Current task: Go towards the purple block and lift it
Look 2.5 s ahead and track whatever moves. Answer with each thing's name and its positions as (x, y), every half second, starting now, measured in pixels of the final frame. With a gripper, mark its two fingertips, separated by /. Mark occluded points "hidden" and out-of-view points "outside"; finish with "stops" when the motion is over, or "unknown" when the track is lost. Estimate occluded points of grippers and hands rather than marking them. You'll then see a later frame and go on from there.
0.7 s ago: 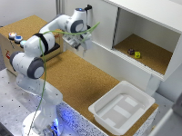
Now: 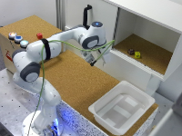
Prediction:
gripper: (105, 62)/(100, 56) (114, 61)/(109, 55) (124, 55)/(117, 50) (130, 52)/(122, 47) (133, 50)/(125, 46) (132, 49)/(126, 46)

